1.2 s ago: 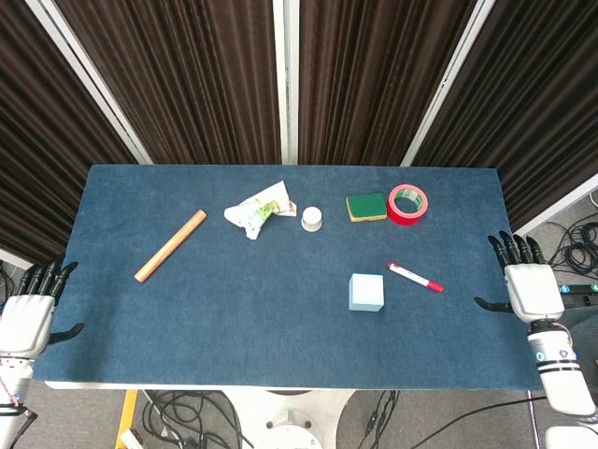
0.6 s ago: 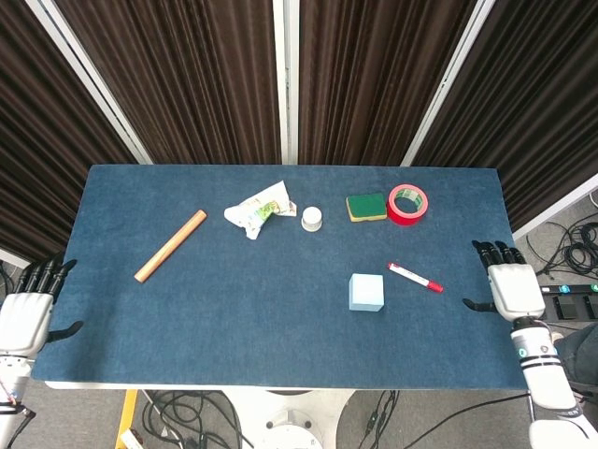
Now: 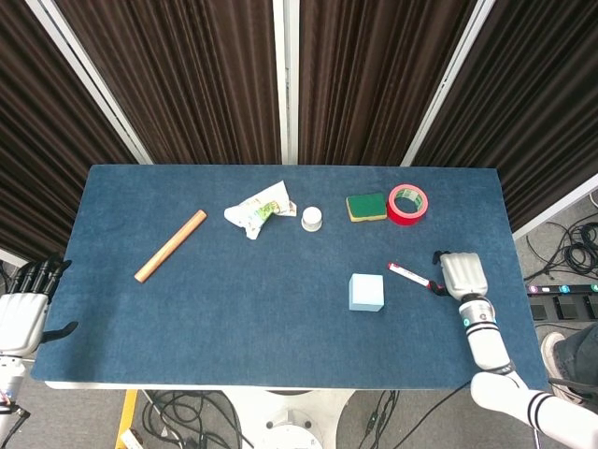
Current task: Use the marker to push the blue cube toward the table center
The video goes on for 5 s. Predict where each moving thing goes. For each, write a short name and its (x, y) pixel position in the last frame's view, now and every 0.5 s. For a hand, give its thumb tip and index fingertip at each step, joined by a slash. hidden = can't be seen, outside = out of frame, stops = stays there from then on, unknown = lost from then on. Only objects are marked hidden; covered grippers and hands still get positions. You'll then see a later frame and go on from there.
red and white marker: (415, 278) (415, 278) (415, 278) (415, 278) (414, 278) (414, 279) (415, 278) (420, 276) (427, 274) (440, 290) (419, 292)
left robot hand: (77, 323)/(70, 262) (76, 321)/(70, 260) (74, 321)/(68, 260) (73, 321)/(68, 259) (74, 320)/(70, 258) (75, 320)/(71, 258) (76, 320)/(72, 258) (80, 319)/(77, 258) (86, 318)/(83, 258) (89, 317)/(88, 256) (83, 317)/(80, 255)
right robot hand: (430, 283)/(435, 261) (426, 286)/(429, 270) (424, 290)/(427, 275) (422, 289)/(424, 275) (421, 288)/(422, 275) (420, 288)/(421, 275) (422, 287)/(423, 274) (428, 285)/(427, 272) (436, 283)/(435, 269) (450, 295)/(446, 283) (428, 297)/(422, 284)

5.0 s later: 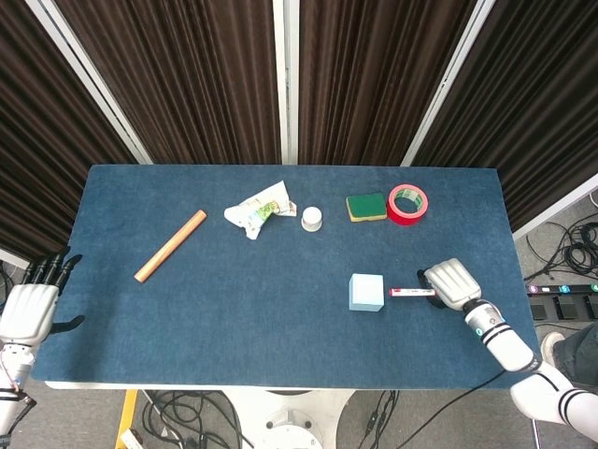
red and white marker: (419, 292) (388, 294) (369, 294) (373, 293) (343, 294) (354, 288) (324, 294) (313, 288) (384, 278) (422, 290) (425, 296)
light blue cube: (366, 292) (344, 293) (322, 294) (317, 294) (296, 294) (292, 293) (278, 294) (264, 293) stops
left robot hand: (83, 317)/(80, 255) (73, 317)/(68, 255) (70, 316)/(59, 257) (71, 317)/(64, 256) (65, 317)/(49, 260) (66, 317)/(51, 259) (57, 319)/(41, 261) (53, 318)/(34, 263) (70, 319)/(63, 258) (81, 322)/(78, 260) (80, 321)/(77, 259)
right robot hand: (428, 297)/(422, 284) (396, 298)/(391, 286) (378, 298)/(372, 285) (382, 297)/(377, 285) (352, 298)/(346, 286) (363, 293)/(357, 280) (334, 297)/(327, 285) (323, 293)/(316, 280) (393, 283)/(388, 269) (432, 295)/(428, 282) (437, 305)/(430, 285)

